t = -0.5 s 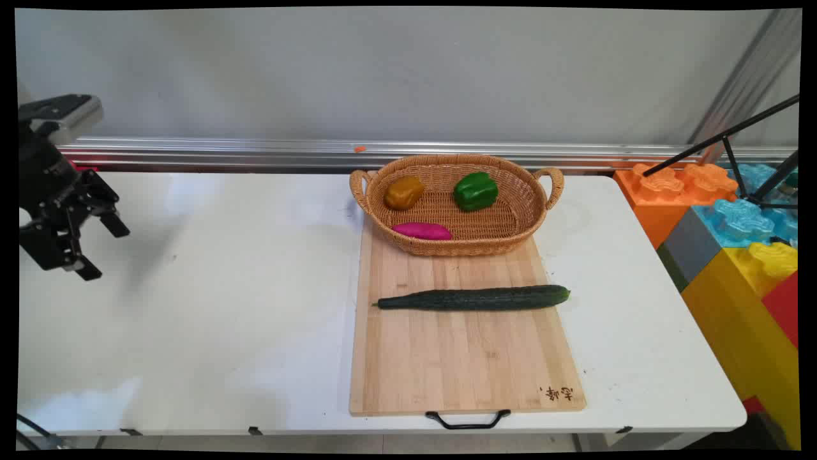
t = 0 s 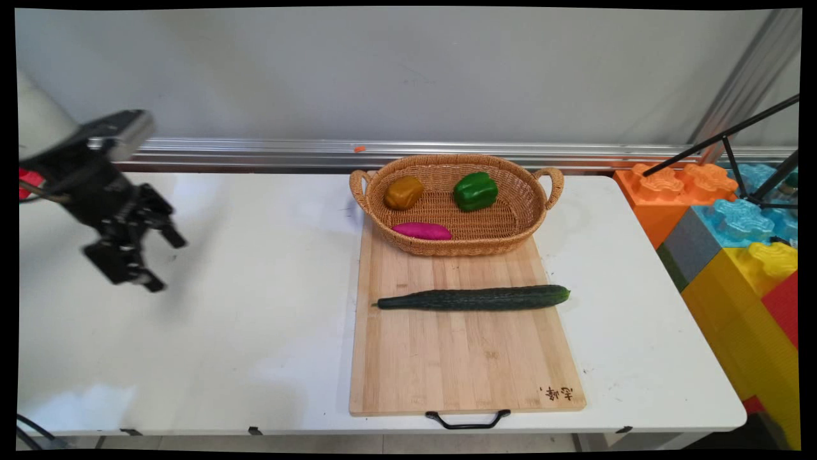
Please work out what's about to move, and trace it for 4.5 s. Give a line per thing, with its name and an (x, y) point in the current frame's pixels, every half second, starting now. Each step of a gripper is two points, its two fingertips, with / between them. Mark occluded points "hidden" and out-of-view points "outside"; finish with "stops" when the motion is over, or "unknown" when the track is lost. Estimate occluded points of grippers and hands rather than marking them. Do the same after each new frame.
long green cucumber: (475, 299) (475, 299) (475, 299) (475, 299) (475, 297) (475, 296) (505, 268) (551, 226) (565, 164) (509, 156)
black robot gripper: (160, 289)/(181, 244) (249, 294)/(265, 249) (338, 299)/(349, 254) (403, 303)/(409, 261) (420, 305)/(423, 272) (437, 306)/(436, 284) (469, 281)/(467, 262) (509, 242)/(506, 223) (521, 185)/(517, 166) (471, 177)/(468, 158)

